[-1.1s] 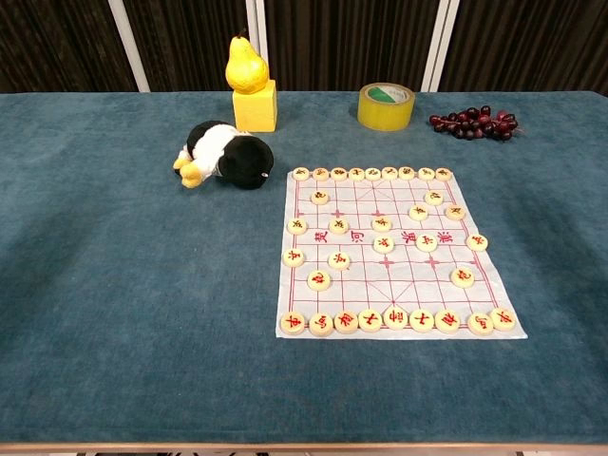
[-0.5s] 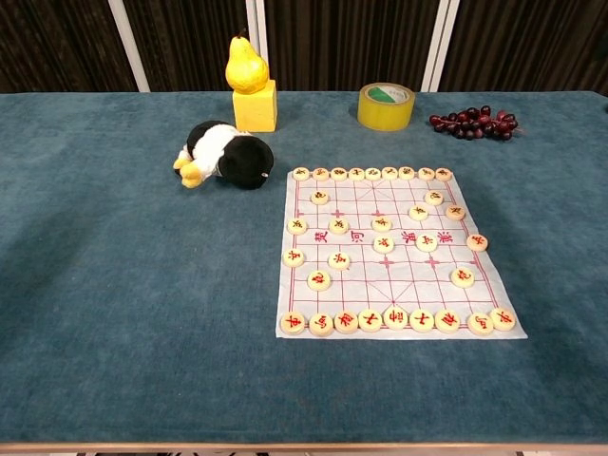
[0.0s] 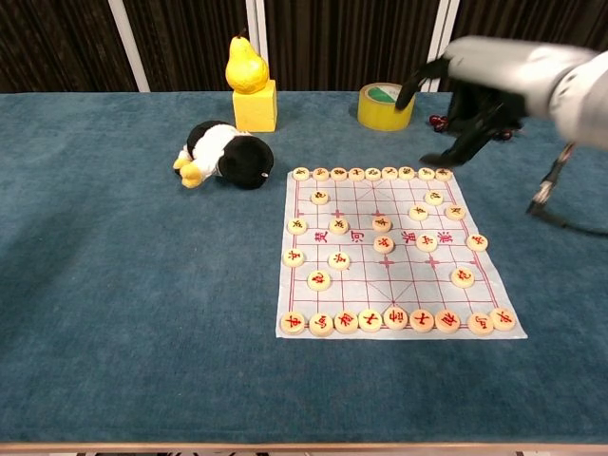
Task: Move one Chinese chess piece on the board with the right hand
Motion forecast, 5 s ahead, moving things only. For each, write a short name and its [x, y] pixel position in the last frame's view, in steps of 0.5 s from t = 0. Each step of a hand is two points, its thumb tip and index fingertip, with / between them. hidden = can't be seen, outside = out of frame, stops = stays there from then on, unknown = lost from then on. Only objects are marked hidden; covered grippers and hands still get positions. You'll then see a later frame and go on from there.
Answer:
round cream chess piece with red character: [383, 245] [383, 245] [383, 245] [383, 245] [383, 245] [383, 245] [383, 245] [383, 247] [381, 245] [380, 230] [381, 221]
right robot hand: [424, 160]/[398, 106] [379, 243]/[367, 214] [390, 252]/[379, 220] [385, 252]/[375, 223] [385, 255]/[377, 228] [387, 258]/[381, 231] [388, 260]/[382, 233] [387, 261]/[384, 236] [383, 256]/[384, 235] [382, 241]/[383, 220] [383, 231]/[385, 211]

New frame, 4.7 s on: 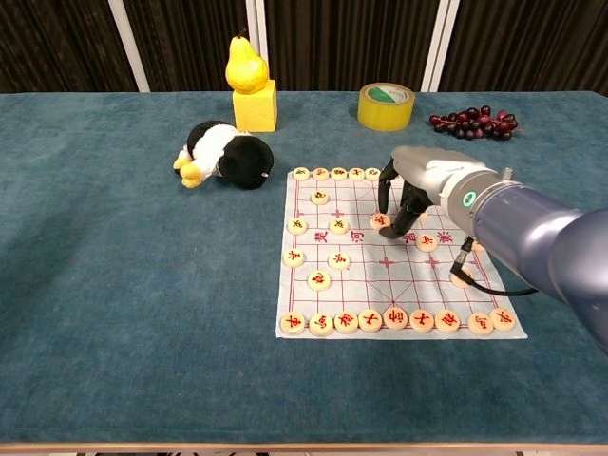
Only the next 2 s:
right robot hand: [382, 232]/[384, 212] [384, 230]/[386, 210] [387, 228]/[387, 207] [390, 224]/[385, 196] [390, 219]/[384, 184]

